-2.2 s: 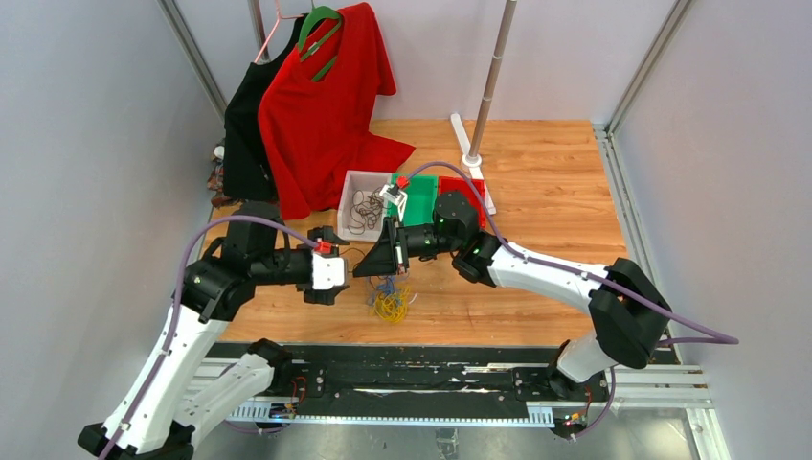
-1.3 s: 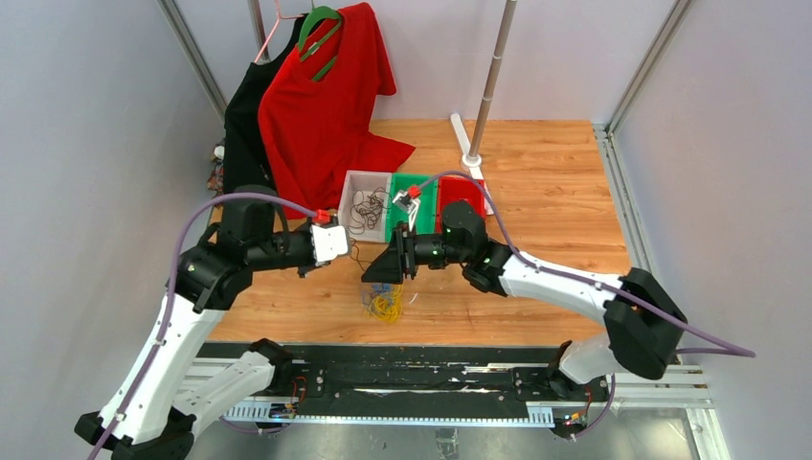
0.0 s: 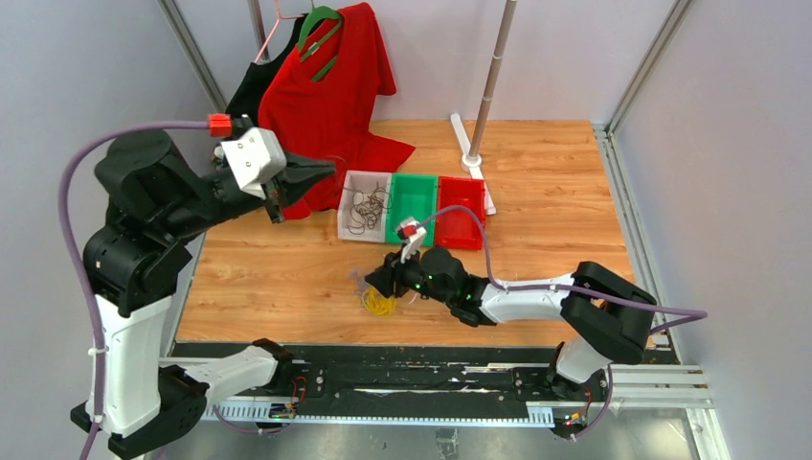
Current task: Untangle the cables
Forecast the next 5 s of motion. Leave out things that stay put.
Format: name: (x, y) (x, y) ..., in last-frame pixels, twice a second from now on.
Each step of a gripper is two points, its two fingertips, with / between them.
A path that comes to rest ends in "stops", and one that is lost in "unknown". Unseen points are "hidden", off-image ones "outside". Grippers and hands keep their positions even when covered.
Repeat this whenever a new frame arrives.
brown cable: (354, 192) (361, 195) (368, 198) (372, 201) (371, 203) (368, 206) stops
blue cable: (364, 281) (372, 283) (381, 285) (387, 286) (387, 286) (387, 286) (387, 286) (387, 286) (387, 286) (386, 285) (380, 276)
blue cable: (373, 291) (379, 292) (386, 294) stops
robot's left gripper: (337, 166)/(337, 166) (317, 113)/(317, 114) (361, 176)/(361, 176) (375, 190)/(375, 190) (368, 187)/(368, 187) (363, 184)/(363, 184) (359, 196)/(363, 201) (355, 189)/(371, 212) (364, 258)/(370, 283) (360, 279)/(362, 299) (362, 277)/(362, 277)
robot's right gripper: (365, 277)/(374, 271) (389, 288)/(400, 283) (409, 258)/(432, 250) (436, 265)/(463, 256) (443, 277)/(471, 268) (439, 277)/(468, 269) (440, 271)/(469, 267) (443, 267)/(472, 264) (434, 278)/(458, 276) (434, 274)/(455, 270) (431, 271)/(450, 266)

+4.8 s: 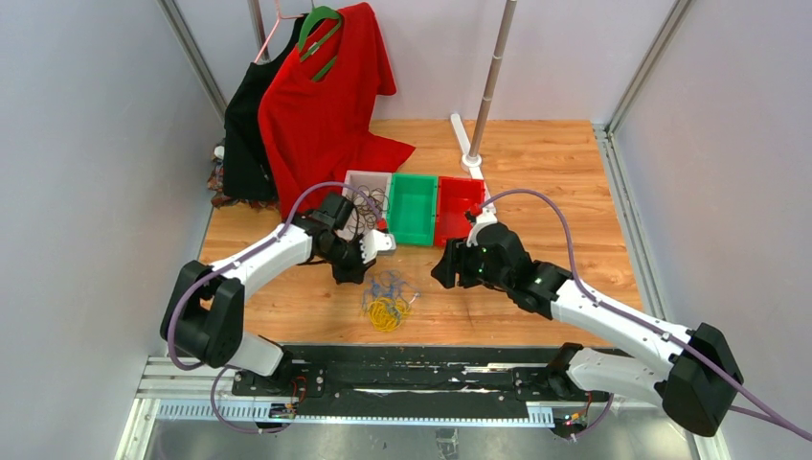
blue cable: (386, 285) (373, 266) (357, 251) (352, 237) (347, 222) (350, 207) (375, 212) (398, 204) (409, 210) stops
blue cable: (381, 291) (384, 283) (357, 273) (355, 271) (356, 269) stops
blue cable: (391, 295) (383, 296) (359, 292) (358, 292) (359, 290) stops
yellow cable bundle: (386, 314) (382, 309) (369, 290) (369, 288) (370, 286) (375, 280) stops
robot's left gripper: (363, 281)/(363, 282) (359, 245)/(359, 245) (346, 241)/(346, 241) (341, 234)/(341, 234) (323, 208)/(323, 208) (332, 201)/(332, 201) (369, 209)/(369, 209) (405, 197)/(405, 197) (406, 186)/(413, 202) (373, 202)/(382, 233) (333, 247)/(343, 268)
robot's right gripper: (433, 272)/(452, 268) (410, 277)/(431, 264) (360, 266)/(383, 244) (343, 266)/(363, 249) (365, 279)/(369, 276) (389, 282)/(393, 279) (427, 256)/(454, 249) (457, 246)/(486, 243) (457, 246)/(486, 243) (451, 247)/(480, 242) (444, 251)/(468, 246)

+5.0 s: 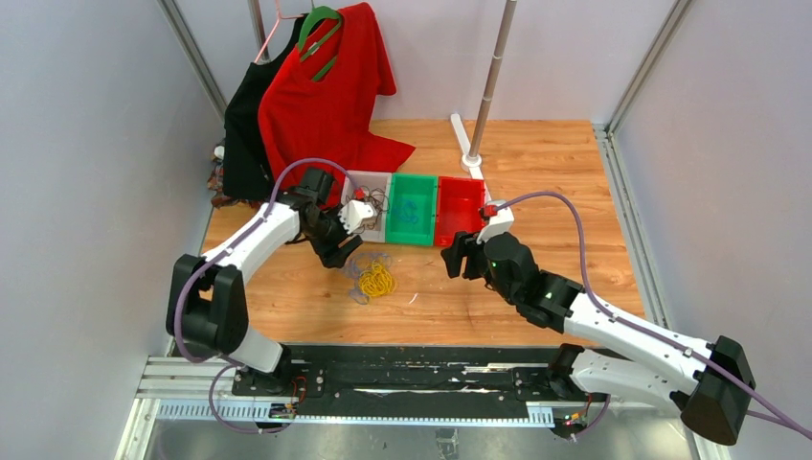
blue cable: (362, 267) (362, 267) (362, 266) (362, 257) (361, 257) (361, 247) (361, 224) (357, 204) (331, 133) (328, 132) (387, 164)
blue cable: (363, 286) (363, 286) (363, 286) (364, 279) (366, 288) (368, 295) (372, 305) (384, 319) (385, 320) (392, 324) (398, 317)
yellow cable bundle: (377, 281) (377, 281) (377, 281) (373, 277) (366, 286) (369, 287) (379, 291) (395, 302) (396, 301) (403, 313) (404, 304)
robot's left gripper: (333, 246)/(343, 266) (336, 257)/(346, 270) (345, 259)/(345, 259) (352, 229)/(352, 229) (354, 237)/(354, 237) (353, 228)/(353, 228) (348, 187)/(348, 187) (332, 134)/(332, 134) (258, 25)/(258, 25) (327, 94)/(327, 94) (387, 134)/(387, 134)
robot's right gripper: (443, 250)/(468, 245) (443, 249)/(464, 244) (446, 248)/(457, 246) (408, 257)/(432, 244) (358, 258)/(382, 237) (354, 255)/(367, 244) (367, 274)/(375, 268) (384, 293)/(396, 287) (393, 290)/(394, 290) (387, 284)/(410, 275) (426, 251)/(449, 246)

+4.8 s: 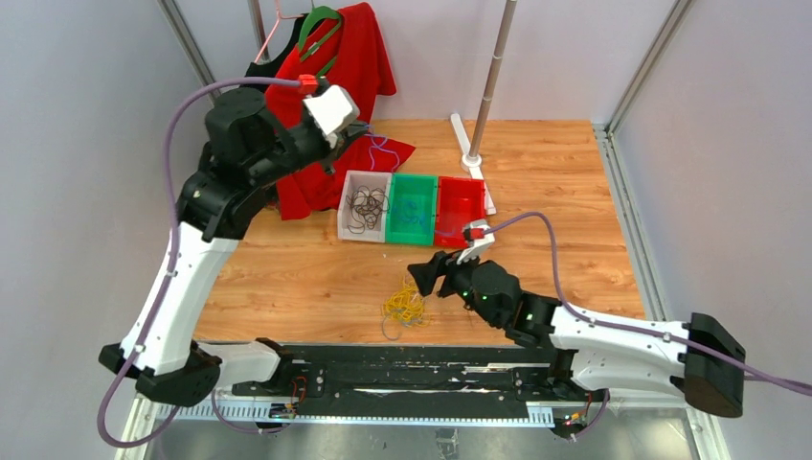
blue cable: (382, 159) (399, 176) (410, 165) (396, 170) (391, 173) (374, 177) (346, 154) (352, 160) (382, 186) (409, 202) (411, 209)
robot's left gripper: (368, 127)/(368, 127) (409, 137)/(409, 137) (415, 129)/(415, 129) (414, 108)/(414, 108) (414, 114)/(414, 114) (388, 116)/(388, 116) (333, 99)/(333, 99) (323, 94)/(323, 94) (369, 107)/(369, 107) (408, 139)/(408, 139) (419, 146)/(419, 146)
robot's right gripper: (409, 265)/(433, 258) (445, 246)/(470, 242) (453, 248)/(477, 244) (454, 249)/(477, 245) (447, 249)/(471, 243) (368, 198)/(390, 185) (364, 201)/(372, 197) (353, 197)/(375, 186) (402, 179)/(428, 171) (462, 195)/(491, 194) (479, 218)/(505, 218)

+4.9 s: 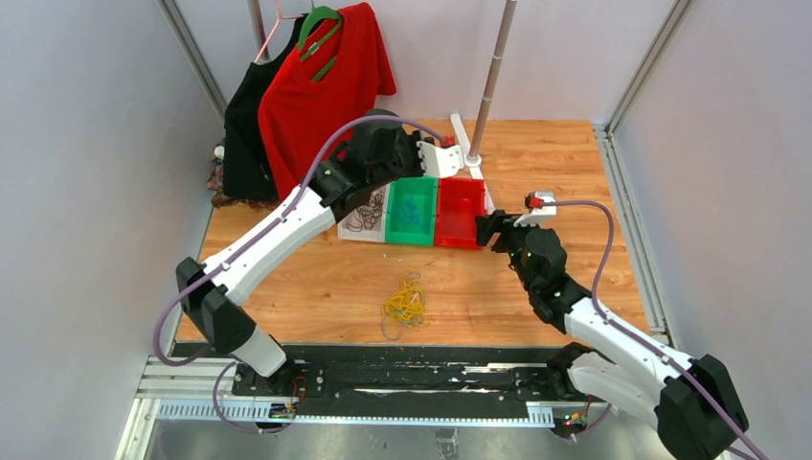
blue cable: (398, 315) (398, 315) (398, 315) (398, 315) (398, 315) (398, 315) (398, 315) (399, 310) (401, 301) (403, 283) (395, 264)
yellow cable bundle: (405, 302) (405, 302) (405, 302) (405, 302) (405, 302) (405, 302) (405, 305) (404, 303) (399, 295) (393, 284) (389, 269)
robot's left gripper: (418, 144)/(418, 144) (420, 181)/(420, 181) (417, 204)/(417, 204) (411, 194)/(415, 209) (402, 168)/(412, 203) (392, 252)/(395, 285) (410, 271)/(415, 293) (417, 277)/(417, 277) (417, 252)/(417, 252) (407, 242)/(407, 242) (402, 241)/(402, 241)
robot's right gripper: (478, 215)/(505, 215) (484, 225)/(510, 225) (485, 227)/(508, 227) (484, 224)/(507, 223) (483, 219)/(506, 218) (479, 227)/(503, 224) (481, 235)/(498, 233) (481, 236)/(495, 234) (464, 243)/(483, 238) (405, 269)/(422, 249) (383, 243)/(393, 235)

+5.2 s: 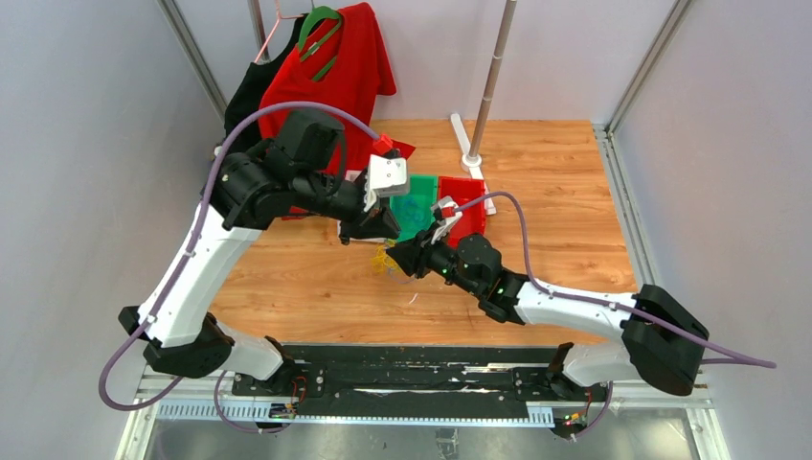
blue cable: (391, 255) (388, 240) (378, 191) (362, 118) (373, 119) (391, 188) (428, 200) (437, 187) (422, 194) (416, 200) (417, 203)
yellow cable bundle: (387, 260) (389, 273) (393, 270) (397, 265) (394, 282) stops
robot's left gripper: (400, 235)/(400, 235) (397, 195)/(397, 195) (381, 115)/(381, 115) outside (325, 32)/(325, 32) (403, 122)/(403, 122) (426, 124)/(426, 124) (423, 98)/(423, 98) (417, 84)/(417, 84) (413, 101)/(413, 101) (414, 121)/(414, 121)
robot's right gripper: (387, 250)/(394, 245) (388, 265)/(395, 262) (385, 285)/(399, 279) (392, 288)/(403, 285) (396, 285)/(417, 278) (420, 267)/(443, 260) (452, 258)/(476, 254) (456, 261)/(478, 256) (458, 263)/(479, 259) stops

